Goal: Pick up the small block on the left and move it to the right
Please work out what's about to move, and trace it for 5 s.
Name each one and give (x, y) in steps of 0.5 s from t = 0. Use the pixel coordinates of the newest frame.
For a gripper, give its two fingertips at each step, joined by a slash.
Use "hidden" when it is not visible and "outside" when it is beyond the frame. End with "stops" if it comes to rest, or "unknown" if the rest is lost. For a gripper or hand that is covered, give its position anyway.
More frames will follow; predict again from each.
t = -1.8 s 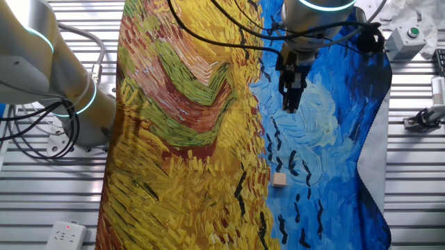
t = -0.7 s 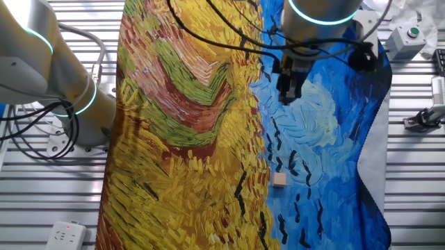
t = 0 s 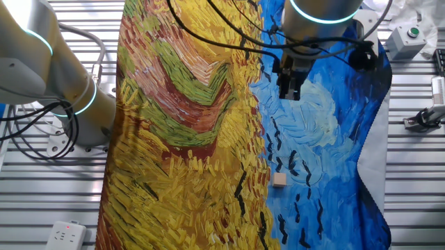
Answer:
gripper: (283, 93)/(283, 93) (277, 105)/(277, 105) (271, 124)/(271, 124) (269, 140)/(269, 140) (266, 142)/(266, 142) (258, 139)/(258, 139) (260, 139)/(260, 139) (261, 139)/(261, 139) (261, 140)/(261, 140) (261, 140)/(261, 140) (258, 145)/(258, 145)

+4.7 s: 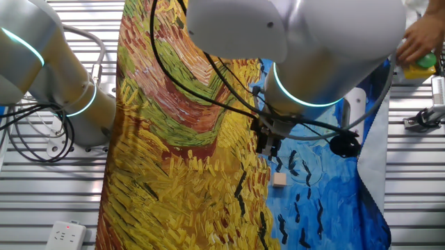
gripper: (261, 140)/(261, 140) (256, 151)/(256, 151) (253, 172)/(253, 172) (265, 176)/(265, 176) (273, 178)/(273, 178) (279, 180)/(279, 180) (284, 181)/(284, 181) (286, 172)/(286, 172) stops

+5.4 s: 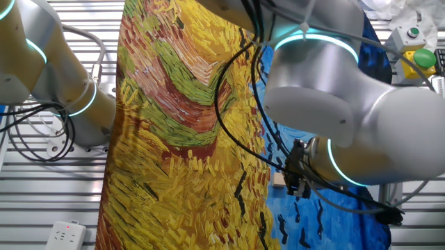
gripper: (285, 174)/(285, 174) (284, 173)/(284, 173) (284, 173)/(284, 173) (285, 174)/(285, 174) (285, 175)/(285, 175) (287, 181)/(287, 181) (285, 179)/(285, 179) (281, 178)/(281, 178) (282, 179)/(282, 179) (282, 175)/(282, 183) (282, 176)/(282, 184)

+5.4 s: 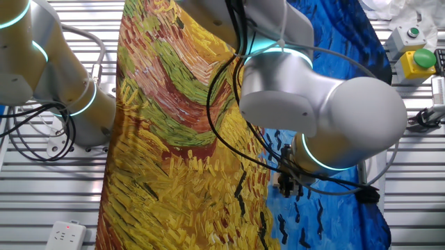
small wooden block: (280, 180) (280, 180) (280, 180) (280, 179) (280, 177) (280, 177) (280, 177) (280, 174) (288, 157) (297, 137) (300, 122)
gripper: (282, 173)/(281, 187) (282, 175)/(282, 189) (282, 176)/(282, 188) (282, 175)/(282, 185) (281, 174)/(281, 184) (282, 174)/(282, 184) (282, 174)/(282, 184) (282, 173)/(281, 183) (292, 156)/(291, 166) (301, 134)/(300, 143) (303, 119)/(302, 128)

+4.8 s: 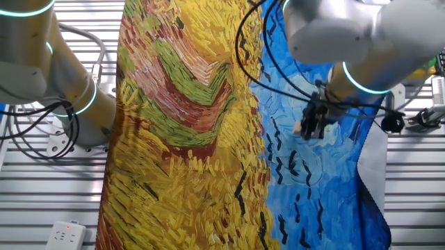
small wooden block: (300, 128) (301, 112) (305, 97) (309, 92) (309, 92) (309, 92) (310, 93) (310, 93) (310, 93) (315, 78) (321, 60)
gripper: (303, 125)/(302, 134) (305, 111)/(303, 119) (307, 96)/(306, 104) (312, 91)/(311, 98) (312, 91)/(310, 98) (312, 91)/(311, 99) (311, 91)/(312, 99) (311, 91)/(311, 99) (311, 91)/(311, 99) (312, 84)/(312, 92) (322, 57)/(322, 64)

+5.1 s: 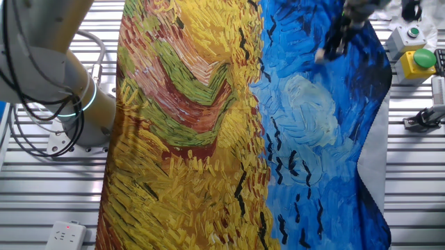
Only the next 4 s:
gripper: (325, 52)/(325, 59) (328, 46)/(327, 53) (327, 48)/(326, 55) (326, 50)/(326, 56) (326, 48)/(326, 57) (327, 42)/(327, 59) (321, 41)/(320, 59) (316, 47)/(315, 60) (314, 54)/(314, 55)

